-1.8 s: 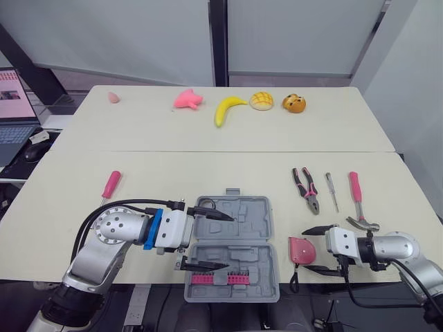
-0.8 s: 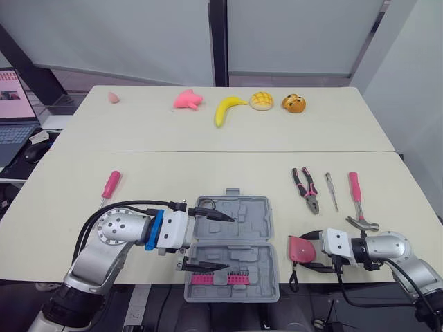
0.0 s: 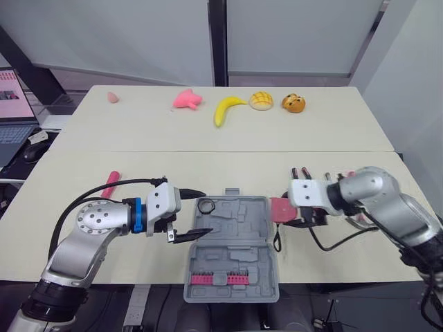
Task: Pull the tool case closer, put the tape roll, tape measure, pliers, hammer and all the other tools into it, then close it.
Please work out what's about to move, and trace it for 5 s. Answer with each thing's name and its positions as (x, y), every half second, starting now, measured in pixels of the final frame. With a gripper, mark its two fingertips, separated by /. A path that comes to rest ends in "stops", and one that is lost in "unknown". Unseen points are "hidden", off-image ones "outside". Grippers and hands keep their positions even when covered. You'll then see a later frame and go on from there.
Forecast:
pink tape measure: (283, 210) (271, 211) (260, 211) (256, 209) (252, 206) stops
left gripper: (207, 194)/(213, 229) (208, 197)/(214, 230) (209, 198)/(215, 231) (210, 197)/(216, 230) (210, 197)/(217, 230) (210, 197)/(217, 230) (210, 197)/(217, 230) (209, 197)/(216, 230) (170, 192)/(183, 218) (104, 205)/(127, 221) (64, 233)/(91, 244)
right gripper: (280, 223)/(280, 198) (268, 221)/(268, 200) (258, 219)/(258, 202) (254, 217)/(255, 200) (252, 213)/(253, 196) (252, 211)/(255, 194) (251, 209)/(253, 196) (253, 210)/(254, 199) (277, 200)/(282, 188) (326, 204)/(342, 190) (367, 231)/(393, 213)

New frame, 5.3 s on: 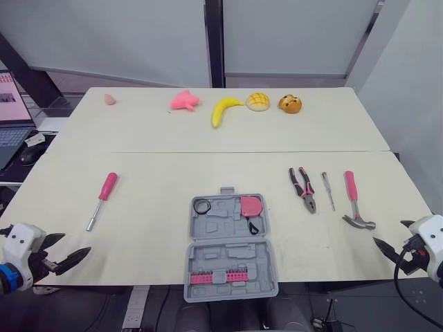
pink and black pliers: (305, 190) (305, 190) (305, 190) (305, 190) (305, 187) (305, 177) (274, 198) (243, 218) (225, 223) (217, 225) (219, 225)
left gripper: (66, 234)/(91, 248) (137, 216)/(149, 246) (196, 201)/(196, 245) (196, 205)/(195, 249) (194, 206)/(194, 248) (183, 196)/(188, 234) (173, 202)/(177, 239) (167, 210)/(168, 247) (166, 215)/(166, 253) (164, 212)/(164, 250) (167, 212)/(167, 249)
right gripper: (373, 237)/(400, 221) (335, 224)/(361, 210) (301, 209)/(326, 199) (300, 201)/(318, 198) (306, 202)/(314, 199) (309, 191)/(317, 186) (284, 206)/(288, 198) (257, 221)/(258, 211) (238, 224)/(239, 217) (230, 225)/(232, 220) (231, 227)/(233, 220)

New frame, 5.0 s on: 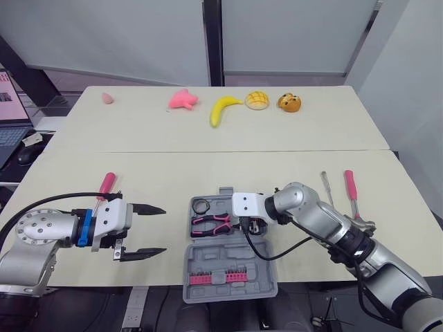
pink tape measure: hidden hidden hidden (252, 206) (252, 206) (252, 206) (253, 205) (254, 202) (251, 196) stops
pink and black pliers: (219, 225) (220, 225) (221, 225) (221, 225) (221, 225) (221, 225) (223, 224) (224, 219) (221, 212) (221, 209) (222, 208)
grey tool case: (230, 247) (230, 247) (230, 247) (230, 247) (230, 247) (231, 247) (232, 246) (230, 241) (227, 232) (227, 229) (227, 228)
left gripper: (167, 212)/(167, 249) (167, 211)/(168, 247) (166, 211)/(169, 246) (165, 210)/(168, 245) (166, 225)/(169, 249) (180, 244)/(181, 250) (195, 241)/(195, 242) (197, 231)/(197, 232) (196, 223)/(195, 225) (194, 221)/(194, 223) (194, 219)/(192, 222)
right gripper: (231, 227)/(233, 220) (221, 223)/(222, 218) (213, 220)/(213, 217) (207, 220)/(207, 217) (245, 227)/(245, 225) (280, 233)/(281, 232) (266, 235)/(267, 234) (262, 234)/(263, 232) (259, 225)/(260, 223) (260, 222)/(262, 220) (263, 221)/(265, 219)

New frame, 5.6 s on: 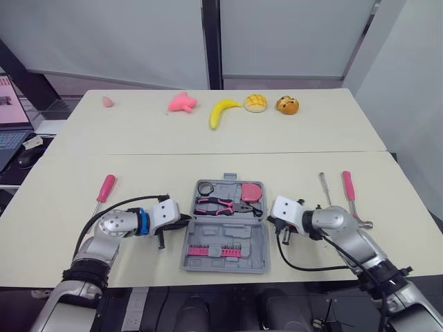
thin clear tester screwdriver: (329, 191) (329, 191) (329, 191) (329, 191) (329, 191) (329, 191) (329, 191) (329, 191) (329, 191) (328, 190) (313, 195)
left gripper: (192, 217)/(191, 221) (105, 207)/(124, 221) (54, 229)/(82, 238) (46, 234)/(76, 242) (49, 229)/(79, 236) (111, 205)/(131, 225) (188, 178)/(195, 212) (205, 178)/(211, 214) (223, 179)/(226, 217) (222, 180)/(226, 218) (200, 184)/(205, 220)
right gripper: (267, 219)/(268, 217) (339, 208)/(346, 203) (363, 228)/(385, 214) (363, 229)/(388, 213) (361, 225)/(387, 210) (346, 225)/(373, 210) (328, 226)/(356, 211) (325, 211)/(346, 202) (321, 197)/(336, 193) (326, 194)/(330, 193) (312, 199)/(316, 197)

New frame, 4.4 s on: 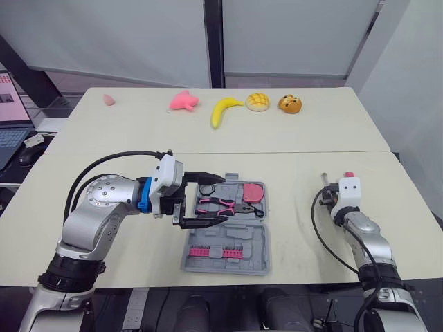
thin clear tester screwdriver: (329, 191) (325, 189) (261, 219) (236, 228) (226, 228) (221, 228) stops
left gripper: (226, 180)/(229, 218) (206, 181)/(212, 216) (173, 200)/(177, 234) (167, 207)/(170, 241) (167, 212)/(170, 247) (167, 214)/(170, 249) (168, 215)/(170, 250) (169, 216)/(171, 250) (157, 208)/(164, 240) (117, 205)/(135, 226) (52, 228)/(82, 234)
right gripper: (327, 194)/(331, 193) (324, 193)/(329, 192) (264, 223)/(266, 218) (233, 230)/(234, 226) (220, 230)/(221, 226) (215, 229)/(216, 225) (213, 229)/(214, 224) (214, 230)/(215, 223) (218, 212)/(220, 207) (264, 194)/(268, 190) (370, 215)/(382, 208)

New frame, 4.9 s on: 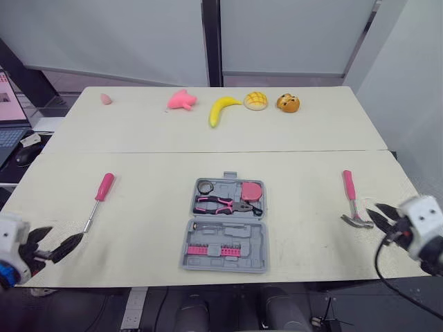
pink-handled hammer: (355, 202) (355, 202) (355, 202) (355, 202) (355, 202) (355, 202) (352, 202) (326, 211) (306, 218) (299, 221) (299, 221)
left gripper: (53, 227)/(84, 233) (46, 233)/(76, 237) (97, 221)/(119, 235) (180, 200)/(186, 236) (214, 200)/(212, 242) (217, 200)/(214, 243) (216, 200)/(214, 242) (210, 206)/(208, 247) stops
right gripper: (366, 209)/(375, 203) (383, 241)/(411, 227) (370, 230)/(398, 215) (361, 218)/(392, 205) (349, 207)/(374, 199) (349, 205)/(365, 201) (349, 206)/(358, 204) (325, 217)/(332, 215) (303, 224)/(312, 220) (293, 225)/(308, 219) (295, 226)/(309, 222)

